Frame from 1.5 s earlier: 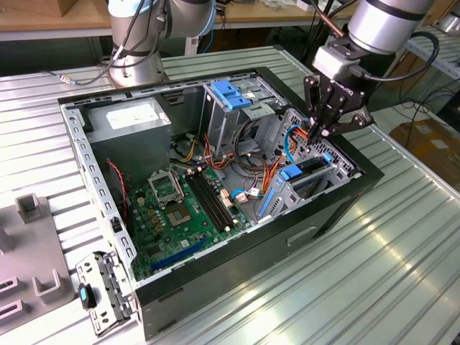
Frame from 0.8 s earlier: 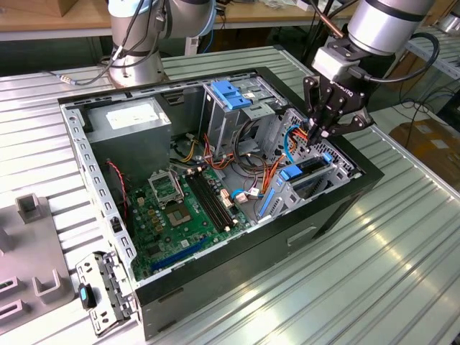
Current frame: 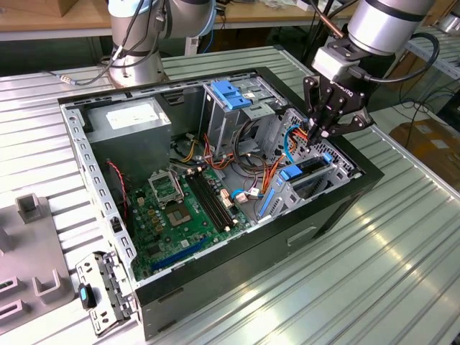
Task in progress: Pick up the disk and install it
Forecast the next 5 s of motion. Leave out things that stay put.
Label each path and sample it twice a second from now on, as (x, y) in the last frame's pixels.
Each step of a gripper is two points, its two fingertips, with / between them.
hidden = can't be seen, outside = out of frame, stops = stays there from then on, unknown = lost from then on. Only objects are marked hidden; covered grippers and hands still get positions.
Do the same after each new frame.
multicolored SATA power cable: (299, 133) (299, 134) (300, 135) (302, 138) (302, 140) (303, 142) (302, 143) stops
gripper: (314, 137)/(317, 140) (314, 137)/(317, 140) (317, 141)/(320, 143) (319, 142)/(321, 145) (319, 144)/(321, 147) (318, 148)/(321, 151) (318, 150)/(320, 152) stops

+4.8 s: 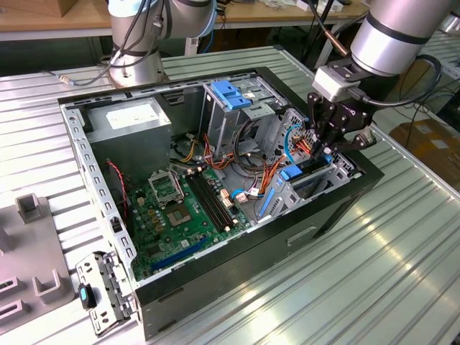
gripper: (318, 152)/(320, 155) (317, 154)/(319, 157) (316, 155)/(319, 158) (317, 149)/(323, 155) (321, 150)/(321, 150) (321, 150)/(321, 150) (321, 150)/(321, 150) (323, 147)/(323, 148) (325, 144)/(325, 144) (321, 144)/(322, 145) (325, 136)/(325, 136)

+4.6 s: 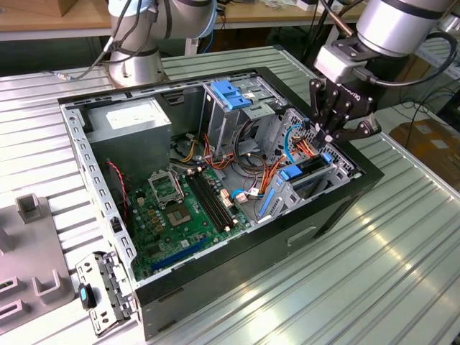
gripper: (321, 144)/(321, 144) (326, 135)/(326, 135) (322, 128)/(322, 129) (311, 122)/(311, 122) (308, 120)/(308, 120) (308, 116)/(308, 116) (308, 116)/(308, 116) (307, 117)/(310, 119) (304, 119)/(311, 123) (303, 121)/(312, 126) (306, 126)/(309, 127)

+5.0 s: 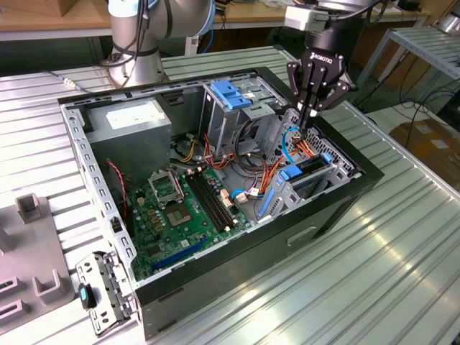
gripper: (306, 126)/(309, 127) (305, 126)/(311, 129) (306, 127)/(311, 130) (307, 128)/(310, 129) (308, 130)/(311, 132) (315, 138)/(318, 140) (315, 140)/(318, 142) (313, 142)/(316, 144) stops

